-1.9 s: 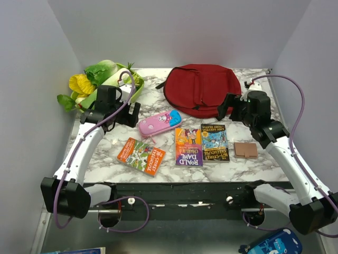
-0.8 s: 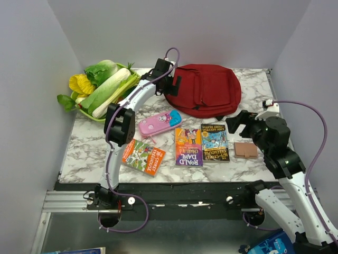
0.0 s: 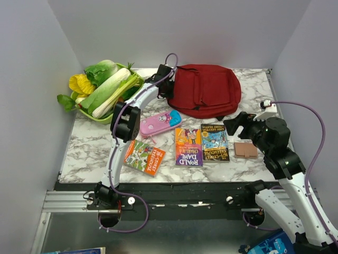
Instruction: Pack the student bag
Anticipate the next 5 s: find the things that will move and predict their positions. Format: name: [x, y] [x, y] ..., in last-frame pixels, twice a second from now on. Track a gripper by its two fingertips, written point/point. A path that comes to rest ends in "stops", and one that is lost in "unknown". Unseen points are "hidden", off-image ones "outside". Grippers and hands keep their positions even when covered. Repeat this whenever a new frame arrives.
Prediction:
red backpack: [204, 91] [205, 84] [199, 88] [184, 107] [174, 120] [172, 120] [172, 120] [171, 122] [169, 128] [167, 134] [165, 138]
robot's left gripper: [171, 96]/[172, 96] [180, 80]/[180, 80] [185, 72]/[185, 72] [170, 105]/[171, 105] [160, 144]/[171, 155] [141, 114]/[156, 125] [127, 118]/[143, 125] [136, 125]/[142, 127] [142, 131]/[142, 132] [141, 131]/[152, 144] [173, 124]/[185, 133]
robot's right gripper: [224, 121]/[240, 122] [220, 129]/[234, 131] [213, 132]/[227, 136] [207, 122]/[220, 126] [207, 120]/[220, 124] [194, 128]/[206, 132] [193, 134]/[204, 138] [193, 134]/[201, 137] [198, 132]/[198, 132] [199, 140]/[199, 140] [195, 143]/[195, 143]

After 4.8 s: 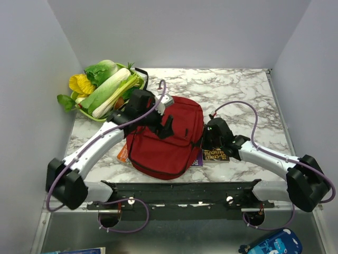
robot's left gripper: [162, 122]/[174, 133] [178, 124]/[190, 132] [181, 128]/[191, 135] [183, 129]/[188, 132] [185, 131]/[185, 131] [184, 130]/[184, 130] [185, 130]/[185, 130] [185, 130]/[185, 130] [185, 129]/[185, 129] [185, 129]/[185, 129] [162, 119]/[162, 119]
robot's right gripper: [195, 144]/[195, 144] [195, 142]/[195, 142] [196, 143]/[196, 143] [196, 143]/[196, 143] [198, 144]/[198, 144] [200, 137]/[211, 139] [187, 139]/[194, 139] [182, 139]/[187, 139] [182, 144]/[191, 144] [185, 143]/[185, 143] [193, 144]/[193, 144]

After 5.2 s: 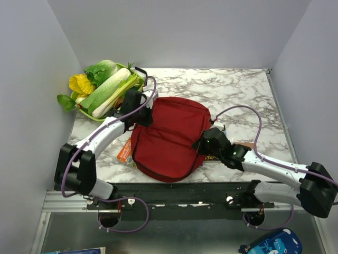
robot's left gripper: [152, 121]/[152, 121] [146, 124]/[153, 128] [148, 109]/[160, 115] [167, 123]/[175, 129] [163, 128]/[170, 137] [161, 132]/[167, 144] [165, 133]/[167, 138] [168, 128]/[168, 128] [168, 128]/[169, 129] [167, 132]/[168, 135] [164, 137]/[167, 143]
robot's right gripper: [193, 145]/[193, 145] [184, 134]/[194, 133] [172, 136]/[180, 133] [171, 145]/[175, 143] [175, 154]/[178, 152] [180, 151]/[184, 150] [185, 147]/[192, 146] [184, 143]/[192, 142] [177, 136]/[187, 134] [176, 147]/[183, 144] [175, 153]/[181, 151]

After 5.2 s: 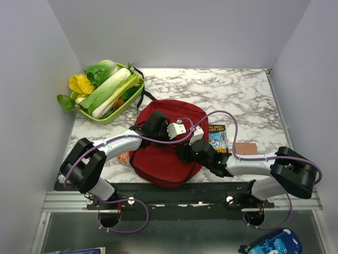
brown wallet: [246, 150] [246, 150] [246, 150] [246, 150] [246, 150] [246, 150] [246, 150] [242, 147] [237, 141] [213, 132] [171, 142]
robot's left gripper: [164, 135]/[166, 142] [166, 135]/[166, 136] [167, 133]/[167, 133] [167, 126]/[167, 126] stops
robot's right gripper: [175, 153]/[181, 151] [177, 154]/[182, 153] [177, 154]/[183, 153] [179, 149]/[189, 148] [215, 132]/[231, 140] [238, 141]/[253, 153] [234, 145]/[249, 155] [231, 144]/[244, 152] [235, 140]/[240, 143] [204, 133]/[212, 135] [167, 148]/[174, 145]

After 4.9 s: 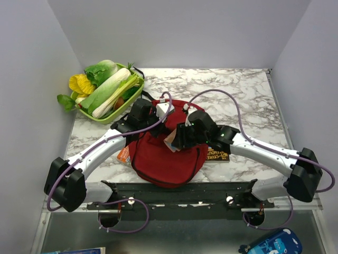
brown wallet: [174, 141] [165, 147] [169, 144] [170, 143] [170, 144] [169, 144] [169, 143] [168, 143] hidden hidden hidden
robot's right gripper: [171, 145]/[179, 143] [163, 152]/[170, 149] [170, 146]/[180, 143] [175, 136]/[188, 134] [178, 151]/[180, 150] [168, 161]/[168, 161] [168, 145]/[168, 145] [164, 156]/[167, 156] [163, 152]/[163, 152] [165, 148]/[165, 148] [166, 135]/[166, 135]

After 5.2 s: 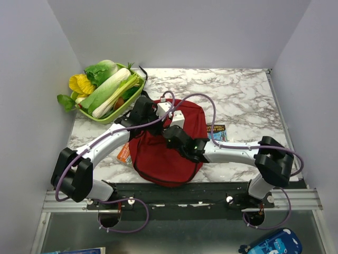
robot's left gripper: [163, 129]/[163, 129] [163, 134]/[163, 134] [163, 134]/[163, 134] [162, 136]/[162, 136] [163, 135]/[163, 135] [163, 136]/[163, 136] [163, 136]/[163, 136] [163, 137]/[163, 137] [162, 138]/[162, 138] [160, 139]/[162, 141] [137, 119]/[147, 128]
robot's right gripper: [164, 136]/[166, 136] [156, 138]/[167, 134] [160, 138]/[170, 134] [164, 134]/[174, 131] [170, 147]/[171, 147] [168, 144]/[168, 144] [170, 132]/[170, 132] [167, 142]/[167, 142] [170, 140]/[170, 140] [170, 137]/[170, 137] [168, 146]/[178, 145]

